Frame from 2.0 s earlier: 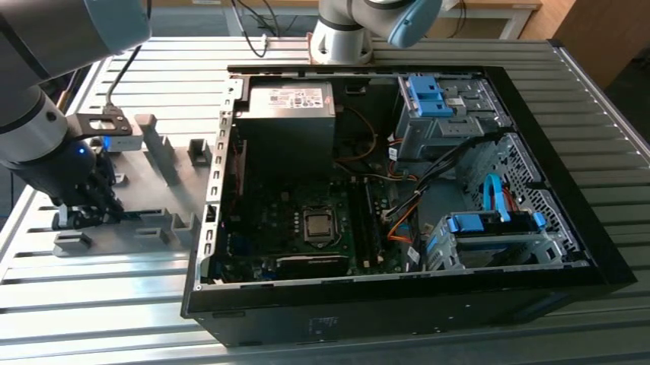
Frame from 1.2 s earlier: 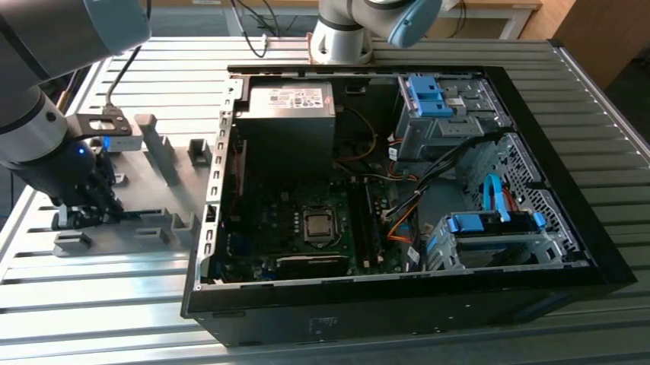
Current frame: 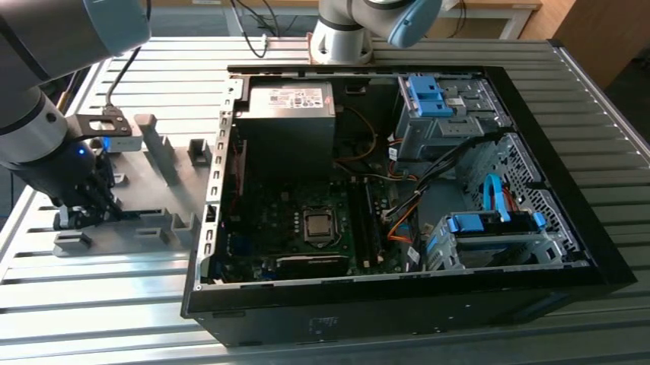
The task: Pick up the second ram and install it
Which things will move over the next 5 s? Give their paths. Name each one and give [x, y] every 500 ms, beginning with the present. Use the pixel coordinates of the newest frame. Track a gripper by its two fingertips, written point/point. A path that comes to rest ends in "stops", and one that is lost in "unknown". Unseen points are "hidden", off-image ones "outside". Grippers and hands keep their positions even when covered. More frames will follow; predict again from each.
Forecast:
green RAM stick: [111, 218] [111, 218] [110, 217] [108, 215] [105, 213] [103, 211] [99, 209] stops
gripper: [116, 215]/[114, 219] [115, 216]/[115, 218] [115, 216]/[115, 218] [115, 215]/[115, 218] [113, 213]/[113, 216] [110, 210]/[110, 212] [107, 207]/[107, 209] stops

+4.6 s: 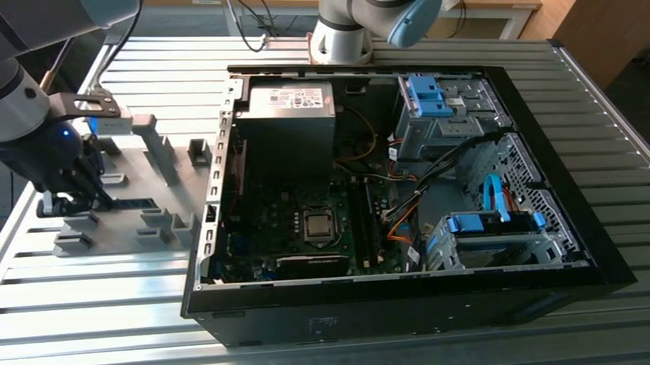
green RAM stick: [97, 207] [96, 205] [94, 203] [93, 202] [92, 201] [91, 200] [90, 199] stops

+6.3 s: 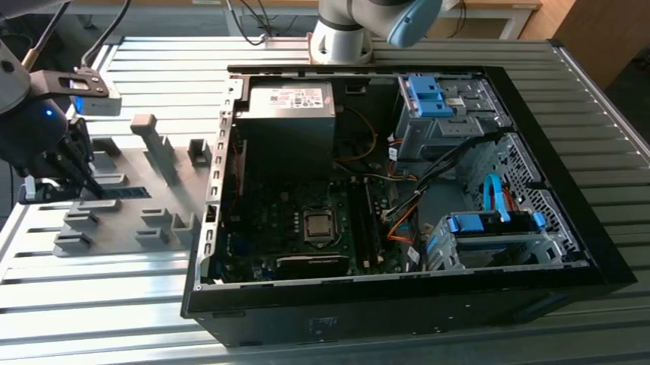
green RAM stick: [84, 195] [83, 194] [82, 193] [81, 191] [80, 190] [79, 190] [78, 189] [77, 189] [76, 188] stops

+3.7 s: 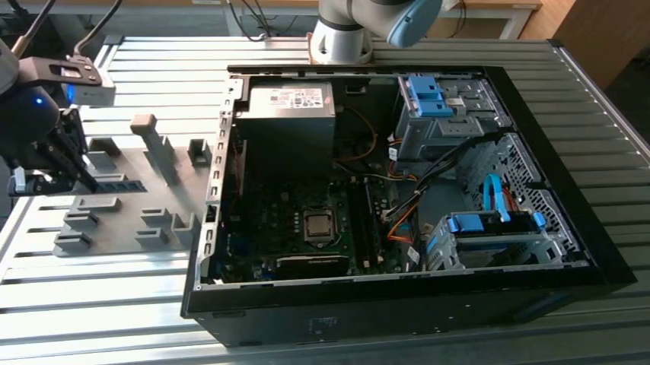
green RAM stick: [77, 189] [76, 187] [74, 186] [73, 184] [72, 183] [71, 182] [69, 181] [68, 180] stops
gripper: [90, 188]/[89, 191] [89, 187]/[88, 190] [88, 186]/[87, 188] [87, 185]/[86, 187] [86, 183]/[85, 186] [85, 182]/[84, 185] [84, 181]/[83, 184] [83, 180]/[82, 183] [81, 179]/[80, 181] stops

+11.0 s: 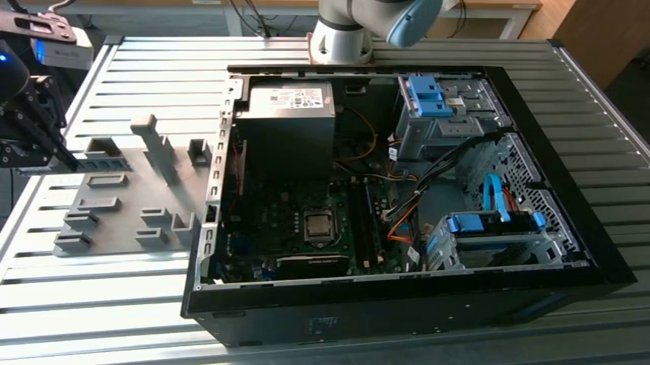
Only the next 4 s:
green RAM stick: [54, 166] [53, 165] [52, 165] [51, 163] [51, 162] [49, 161] [48, 160] stops
gripper: [71, 167]/[70, 170] [70, 167]/[69, 169] [69, 166]/[68, 168] [68, 165]/[67, 167] [68, 164]/[67, 167] [67, 163]/[65, 165] [65, 162]/[64, 164] [63, 160]/[62, 162] [62, 158]/[61, 160]

